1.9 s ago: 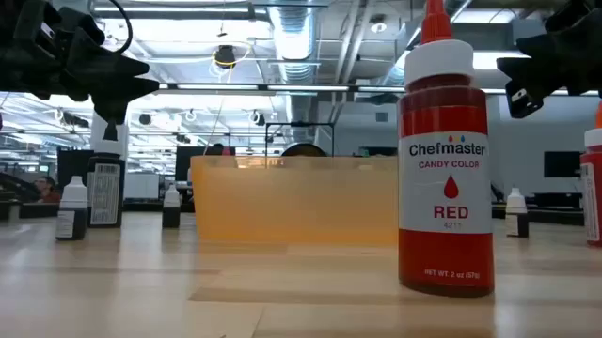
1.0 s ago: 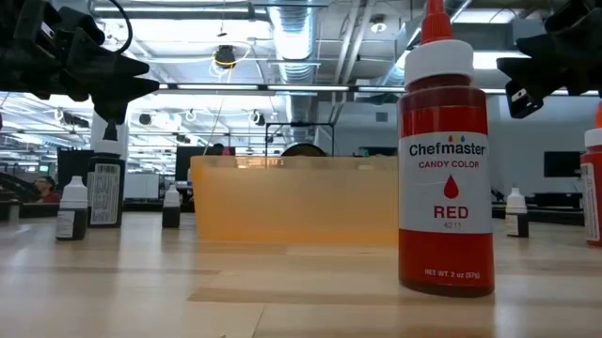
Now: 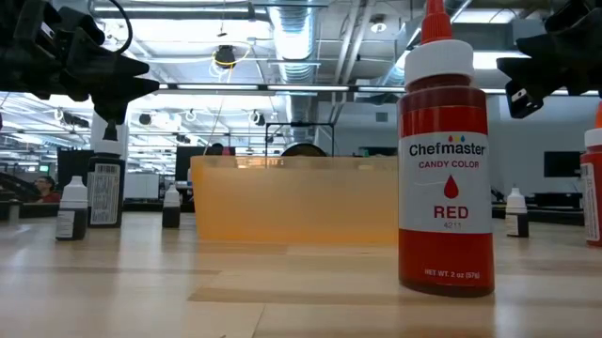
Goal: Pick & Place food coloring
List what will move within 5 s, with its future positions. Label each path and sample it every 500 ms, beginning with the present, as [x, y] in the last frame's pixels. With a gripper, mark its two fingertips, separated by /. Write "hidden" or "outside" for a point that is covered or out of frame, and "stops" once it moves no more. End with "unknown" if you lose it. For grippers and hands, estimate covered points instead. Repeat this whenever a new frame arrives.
robot's right gripper: [514, 52]/[497, 66] [514, 52]/[497, 66] [514, 52]/[497, 66] [506, 54]/[491, 68] [507, 16]/[492, 33] outside/[481, 9] outside [397, 6]/[399, 14] [365, 64]/[370, 67] [364, 97]/[370, 100] [361, 120]/[372, 125]

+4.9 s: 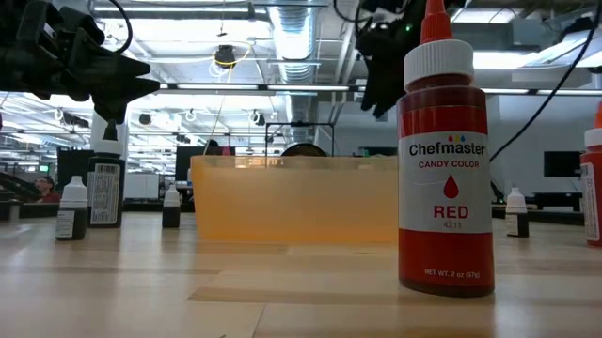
robot's right gripper: [362, 111]/[373, 117] [362, 150]/[374, 150] [362, 168]/[374, 167] [359, 177]/[372, 175] [352, 184]/[365, 182] [357, 203]/[369, 200] [356, 201]/[368, 198] [358, 201]/[369, 199] [362, 200]/[368, 199] [356, 182]/[361, 181] [348, 139]/[351, 140]

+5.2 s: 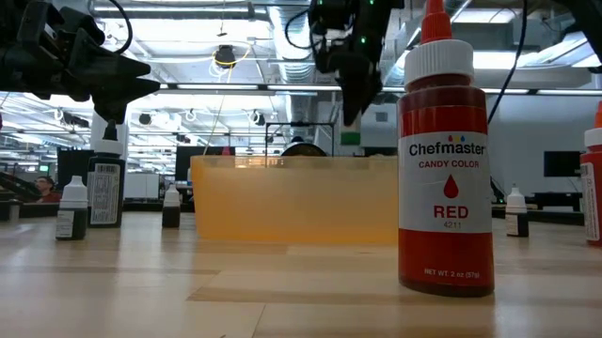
green food coloring bottle: [351, 116] [351, 84] [356, 63] [365, 41] [374, 18] [377, 41] [379, 65] [381, 116] [382, 147] hidden hidden
robot's right gripper: [346, 122]/[350, 123] [348, 86]/[350, 89] [354, 72]/[352, 76] [372, 46]/[360, 51] [380, 25]/[365, 32] [357, 32]/[351, 42] [378, 78]/[378, 85] [378, 127]/[383, 128] [384, 167]/[390, 164] [398, 191]/[404, 186] [389, 191]/[396, 186]

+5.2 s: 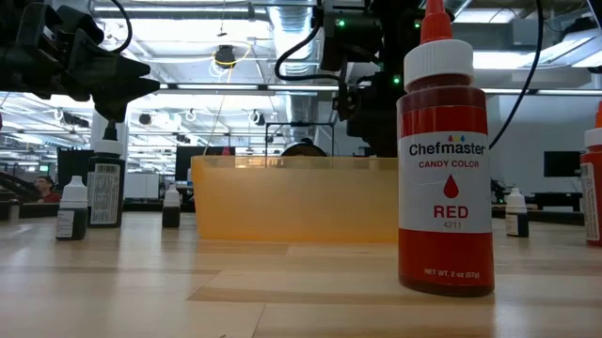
robot's right gripper: [388, 192]/[396, 186] [387, 192]/[397, 186] [389, 192]/[397, 186] [388, 153]/[395, 149] [394, 105]/[401, 106] [412, 109]/[417, 107] [487, 59]/[491, 60] [556, 3]/[556, 13] outside outside outside

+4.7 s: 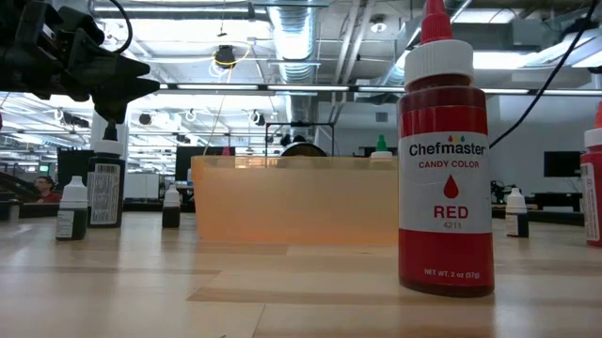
orange food coloring bottle: [600, 179] [600, 179] [600, 179] [600, 179] [600, 179] [600, 179] [600, 179] [598, 179] [597, 179] [597, 174] [598, 167]
robot's right gripper: outside outside outside outside outside outside outside [590, 182]/outside [579, 187]/[591, 187] [594, 190]/outside [595, 190]/outside

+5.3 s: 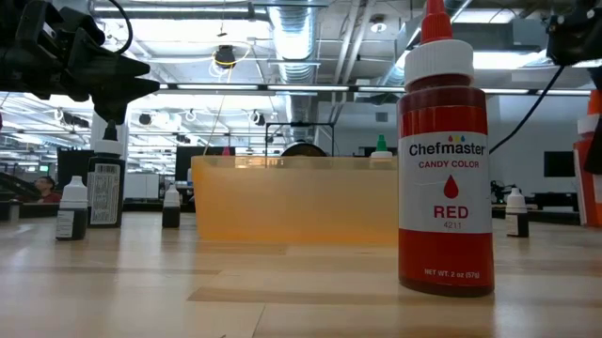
orange food coloring bottle: [598, 163] [594, 90] [511, 16] [392, 32] [366, 44] [347, 97] hidden hidden hidden hidden hidden
robot's right gripper: [594, 171]/[600, 173] [588, 97]/[594, 103] [493, 8]/[500, 25] [383, 30]/[393, 43] [361, 40]/[373, 52] [332, 100]/[344, 106] [331, 157]/[344, 156] [333, 170]/[345, 168] [331, 183]/[343, 179] [339, 185]/[351, 181] [337, 186]/[352, 181]

